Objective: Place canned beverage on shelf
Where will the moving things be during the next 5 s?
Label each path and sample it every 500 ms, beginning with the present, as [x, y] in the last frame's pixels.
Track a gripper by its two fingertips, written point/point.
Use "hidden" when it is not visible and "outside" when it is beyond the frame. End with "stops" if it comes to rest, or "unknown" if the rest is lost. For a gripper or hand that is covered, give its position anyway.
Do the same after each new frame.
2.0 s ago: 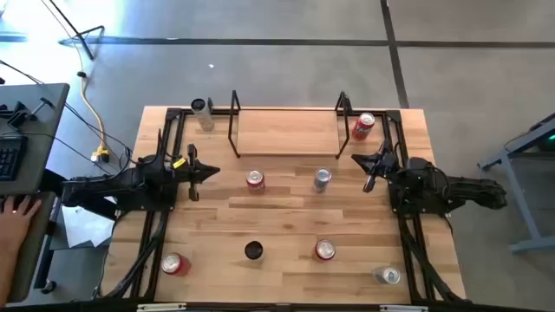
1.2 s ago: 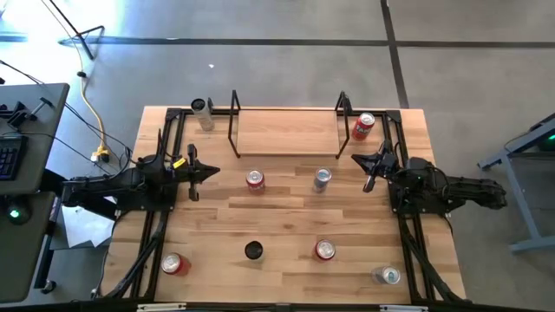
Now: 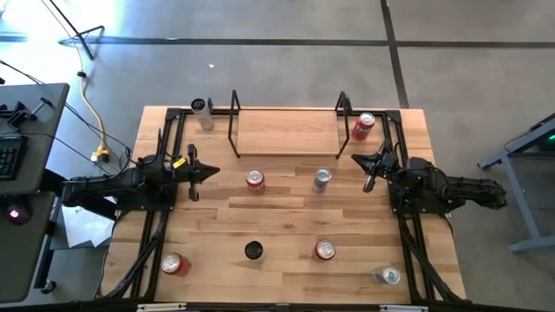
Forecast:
red soda can: [256, 182] [256, 182] [256, 182] [256, 182] [256, 182] [256, 182] [255, 182] [254, 182] [271, 155] [294, 122] [310, 104]
robot's right gripper: [352, 155]/[352, 155] [356, 150]/[356, 150] [351, 152]/[351, 152] [319, 152]/[320, 152] [273, 166]/[276, 154] [250, 188]/[252, 172] [248, 183]/[251, 166] [249, 184]/[252, 169] [251, 184]/[252, 171] [280, 132]/[282, 119] [310, 99]/[312, 89]

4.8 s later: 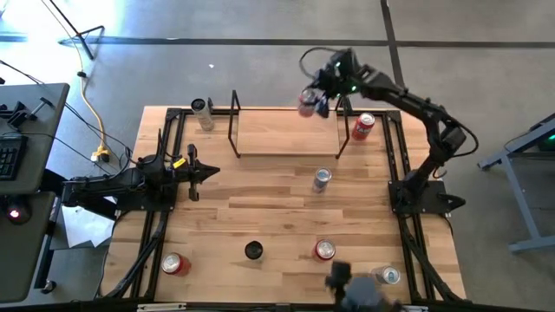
red soda can: [308, 102] [314, 105] [317, 109] stops
robot's right gripper: [304, 101]/[307, 89] [310, 104]/[312, 94] [313, 106]/[316, 96] [316, 105]/[320, 92] [317, 99]/[320, 90] [322, 97]/[322, 96] [322, 101]/[322, 101] [324, 103]/[324, 103] [323, 103]/[323, 103] [318, 95]/[319, 93] [313, 91]/[316, 87]

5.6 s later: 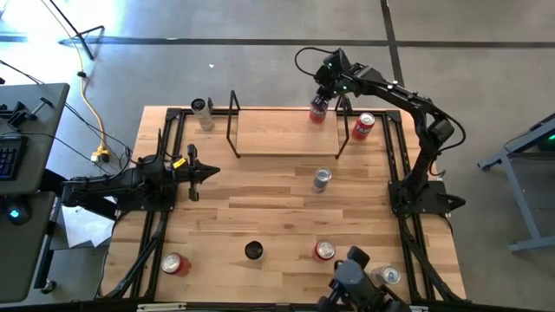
slim silver and blue can: [322, 180] [322, 180] [322, 180] [322, 180] [322, 180] [321, 180] [315, 173] [306, 152] [298, 125] [294, 108] [296, 108]
robot's right gripper: [318, 93]/[318, 93] [319, 96]/[319, 96] [316, 95]/[316, 95] [312, 144]/[312, 144] [325, 178]/[327, 167] [320, 181]/[324, 166] [315, 179]/[318, 167] [294, 128]/[299, 117] [290, 106]/[294, 96] stops

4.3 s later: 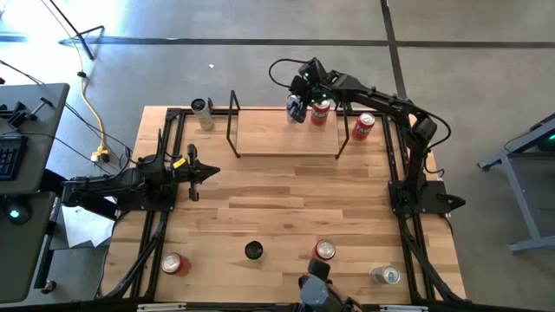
robot's right gripper: [288, 107]/[292, 97] [291, 106]/[295, 96] [290, 107]/[295, 98] [291, 107]/[297, 96] [290, 107]/[296, 96] [295, 109]/[297, 101] [316, 99]/[317, 98] [322, 103]/[322, 103] [323, 104]/[323, 104] [323, 100]/[323, 100] [300, 97]/[300, 97]

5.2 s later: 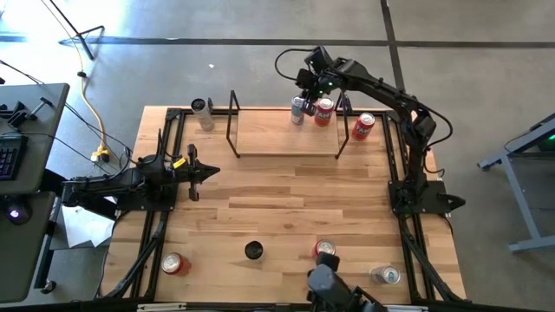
robot's right gripper: [300, 97]/[300, 97] [303, 97]/[303, 97] [306, 97]/[306, 97] [301, 95]/[302, 93] [294, 94]/[297, 86] [290, 98]/[291, 97] [293, 92]/[293, 92] [285, 96]/[285, 96] [292, 131]/[292, 131] [290, 168]/[290, 168] [284, 202]/[283, 193]

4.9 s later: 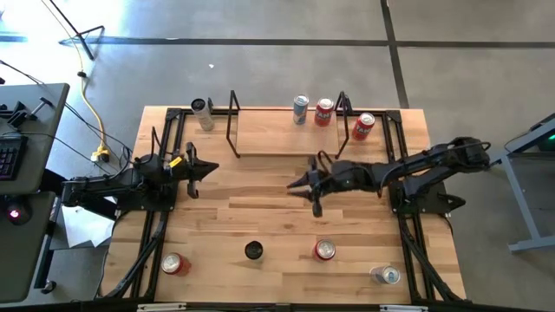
clear bottle with black lid: [254, 252] [254, 252] [254, 252] [254, 252] [258, 217] [263, 172] [268, 128] [271, 116] [273, 112] [277, 109] [278, 108]
robot's right gripper: [287, 193]/[287, 188] [267, 243]/[263, 223] [254, 260]/[250, 239] [253, 261]/[249, 242] [253, 251]/[249, 235] [266, 155]/[265, 139] [267, 118]/[267, 106] [268, 110]/[268, 98] [268, 111]/[269, 100] [269, 111]/[272, 96] [268, 106]/[272, 90]

